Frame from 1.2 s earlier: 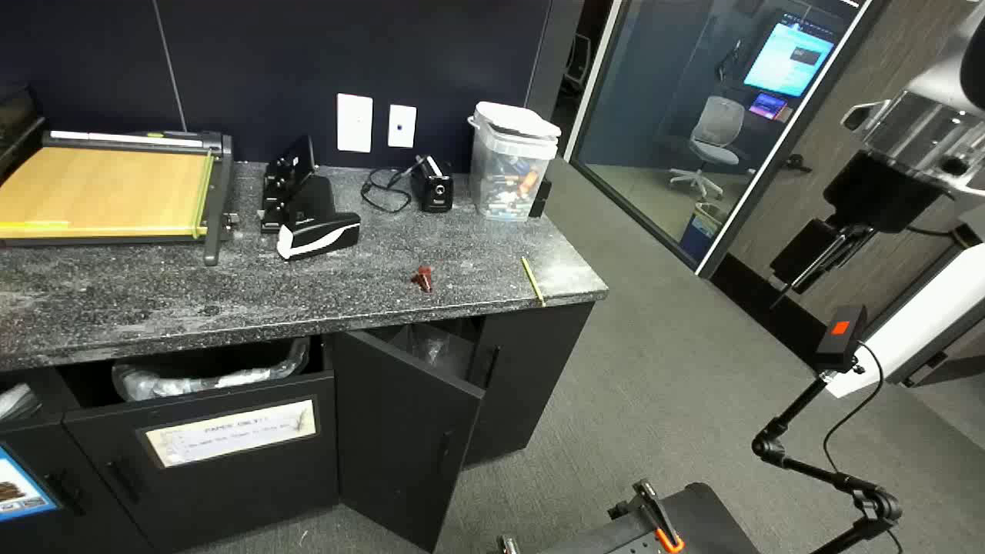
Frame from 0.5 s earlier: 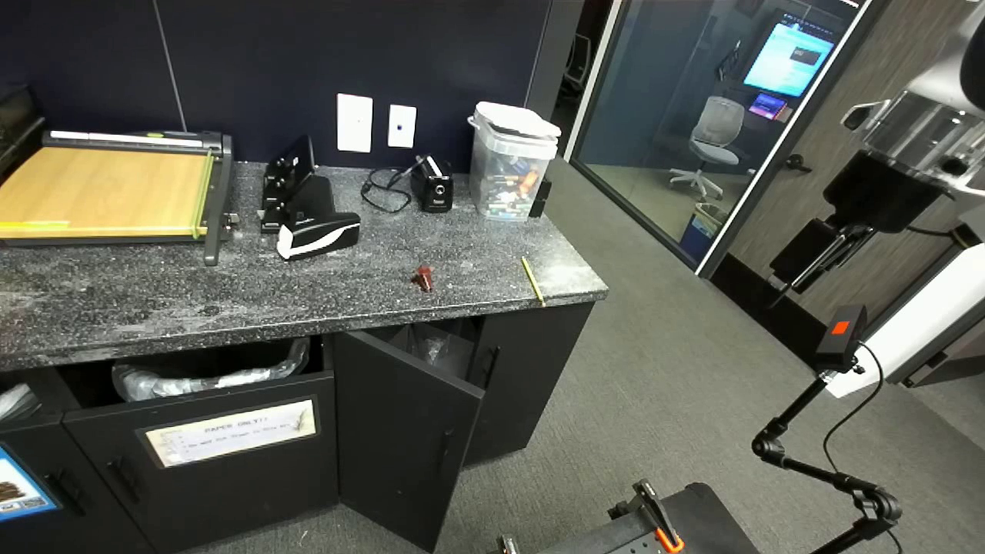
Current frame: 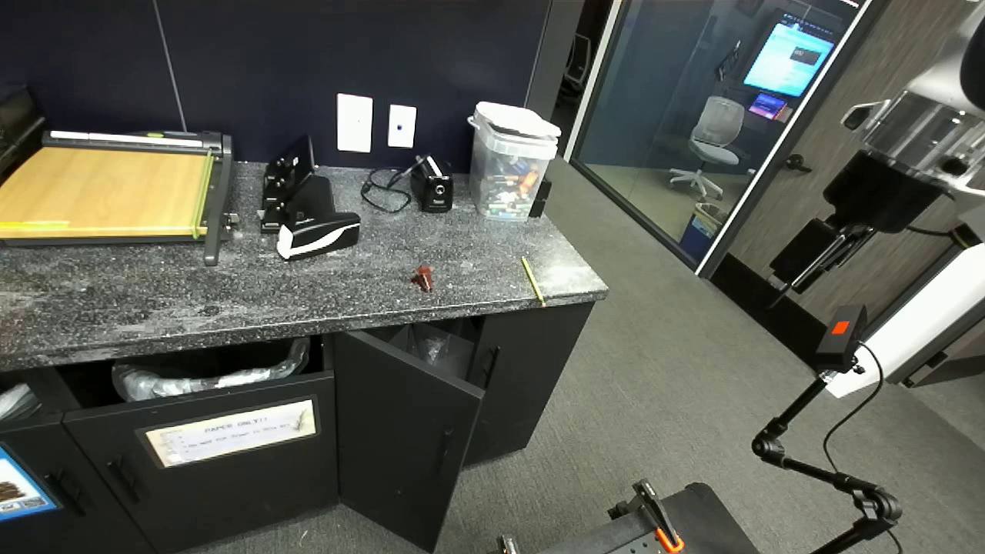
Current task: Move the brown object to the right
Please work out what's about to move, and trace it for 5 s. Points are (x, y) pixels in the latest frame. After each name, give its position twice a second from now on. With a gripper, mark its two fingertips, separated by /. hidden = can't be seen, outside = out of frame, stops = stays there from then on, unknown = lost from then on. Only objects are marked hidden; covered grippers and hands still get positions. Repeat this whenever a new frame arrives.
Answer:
brown staple remover: (422, 279) (422, 279) (422, 279) (422, 279) (422, 279) (422, 279) (422, 279) (423, 252) (455, 238) (516, 243) (576, 247)
gripper: (797, 289)/(765, 301) (775, 287)/(737, 296) (648, 263)/(602, 271) (552, 255)/(509, 259) (499, 267)/(461, 269) (453, 283)/(416, 287) (434, 276)/(409, 280) (428, 265)/(417, 266) (464, 200)/(452, 198) (559, 200)/(549, 196) (598, 242)/(589, 237)

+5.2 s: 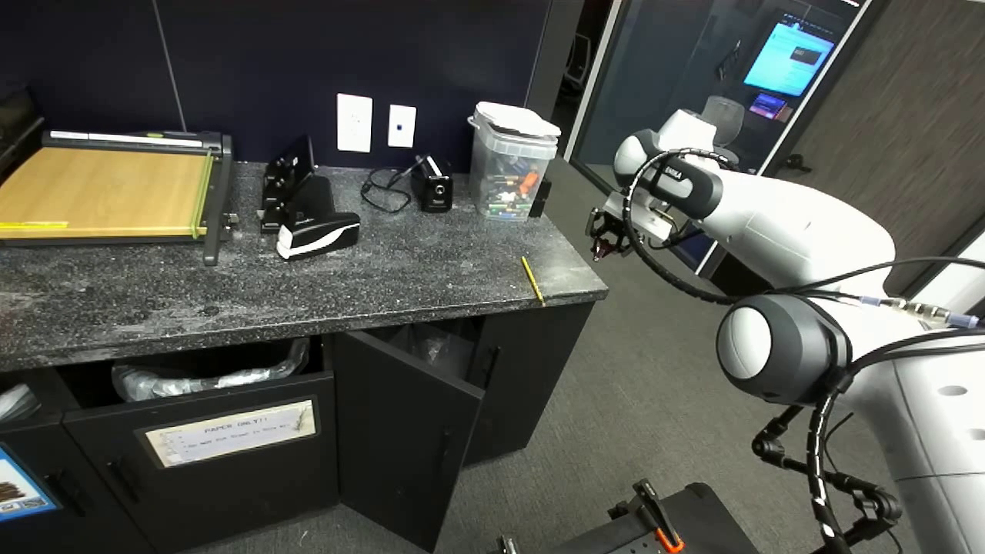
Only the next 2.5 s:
brown staple remover: (600, 249) (594, 254) (588, 259) (583, 265) (582, 272) (580, 279)
gripper: (602, 257)/(593, 252) (596, 270)/(588, 265) (591, 267)/(582, 262) (584, 273)/(575, 268) (583, 280)/(574, 275) (587, 286)/(568, 274)

